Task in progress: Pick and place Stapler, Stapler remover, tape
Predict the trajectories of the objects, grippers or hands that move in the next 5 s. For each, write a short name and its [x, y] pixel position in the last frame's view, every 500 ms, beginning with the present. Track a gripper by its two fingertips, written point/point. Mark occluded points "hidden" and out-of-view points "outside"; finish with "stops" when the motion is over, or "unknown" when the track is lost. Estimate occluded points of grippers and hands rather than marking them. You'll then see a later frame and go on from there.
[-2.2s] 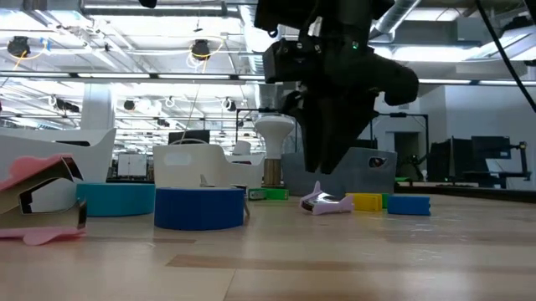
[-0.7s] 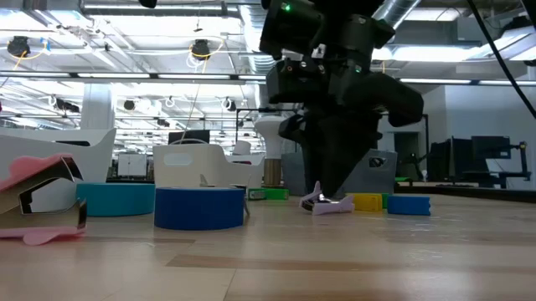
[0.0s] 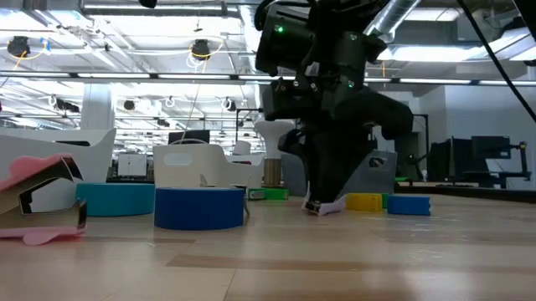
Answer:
lilac staple remover: [322, 202] [308, 173] [251, 101] [215, 44] [196, 21] [184, 8] hidden hidden hidden hidden [235, 6]
robot's left gripper: outside outside outside outside outside outside outside outside outside outside [220, 7]/outside
robot's right gripper: [324, 211]/[317, 211] [314, 191]/[314, 191] [240, 106]/[240, 106] [210, 45]/[210, 45] [168, 21]/[168, 21] [205, 2]/[205, 2] outside outside outside outside [237, 17]/[237, 17]

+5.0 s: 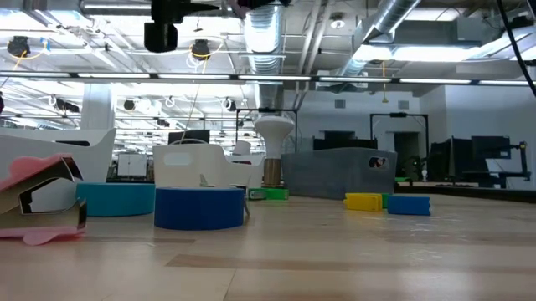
lilac staple remover: [235, 6] [244, 33] [245, 45] [242, 50] [238, 47] [237, 49] [236, 44] [229, 33] [185, 39] [108, 71] [49, 104]
robot's left gripper: [220, 7]/outside [230, 22]/[232, 1] [228, 36]/[232, 16] [234, 53]/[239, 33] [235, 50]/[239, 33] [235, 46]/[236, 43] [236, 42]/[237, 38] [233, 32]/[234, 28] [174, 31]/[174, 28] [97, 73]/[97, 70] [30, 104]/[27, 101]
robot's right gripper: [237, 17]/[237, 17] [245, 47]/[245, 47] [246, 57]/[246, 57] [241, 59]/[241, 59] [238, 56]/[238, 56] [239, 56]/[239, 56] [243, 53]/[244, 55] [273, 2]/[273, 9] outside outside outside

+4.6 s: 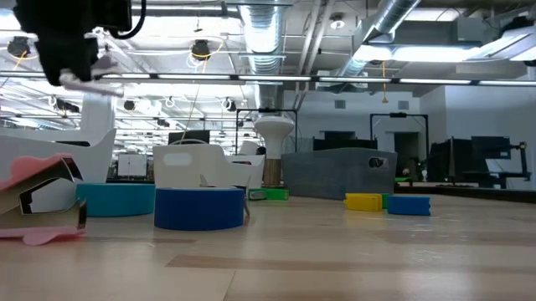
lilac staple remover: [92, 77] [38, 110] [35, 142] [35, 148] hidden hidden hidden hidden hidden hidden hidden
teal tape roll: [116, 199] [116, 199] [116, 199] [116, 199] [116, 199] [116, 199] [116, 199] [116, 199] [117, 195] [121, 174] [209, 76]
robot's left gripper: [87, 83]/[86, 80] [30, 118]/[28, 116] [21, 155]/[19, 154] [18, 169]/[11, 166] [32, 149]/[26, 142] [146, 38]/[144, 32] [173, 107]/[167, 105] [163, 161]/[139, 159] [145, 195]/[123, 196] [146, 178]/[144, 178] [213, 79]/[213, 79]

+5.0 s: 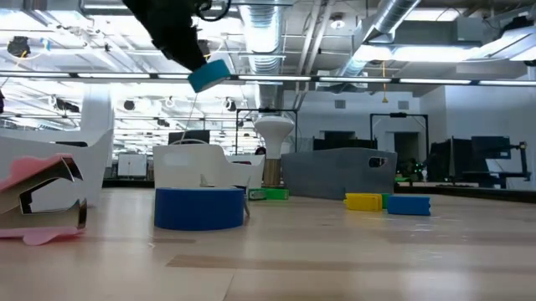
robot's left gripper: [213, 79]/[213, 79] [209, 129]/[210, 129] [208, 165]/[208, 165] [206, 174]/[206, 174] [203, 176]/[205, 176] [208, 160]/[212, 160] [214, 94]/[217, 89] [200, 52]/[201, 39] [193, 35]/[194, 31] [229, 43]/[229, 43] [182, 102]/[182, 102]

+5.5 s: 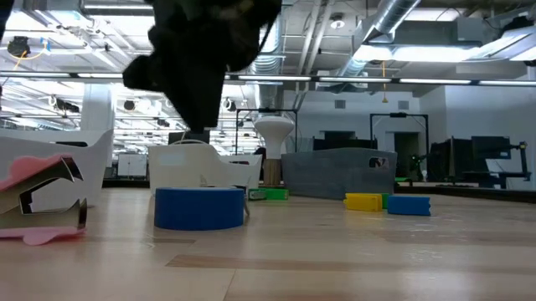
white staple remover: [223, 199] [223, 199] [223, 199] [223, 199] hidden hidden [163, 93] [48, 99] hidden hidden hidden
robot's left gripper: [199, 135]/[209, 129] [191, 167]/[209, 160] [202, 177]/[217, 173] [206, 182]/[219, 178] [175, 206]/[181, 204] [213, 168]/[213, 168] [131, 74]/[131, 74] outside outside outside outside

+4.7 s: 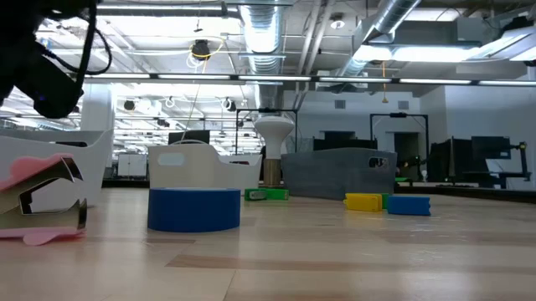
pink staple remover: [39, 200] [39, 200] [39, 200] [39, 200] [39, 200] [39, 200] [40, 200] [44, 200] [49, 164] [53, 109] [5, 118]
robot's left gripper: outside outside [132, 45]/[132, 45] [111, 4]/[111, 4] [25, 22]/[8, 12] [28, 161]/outside [23, 177]/outside [24, 213]/outside outside [101, 87]/[100, 86] outside

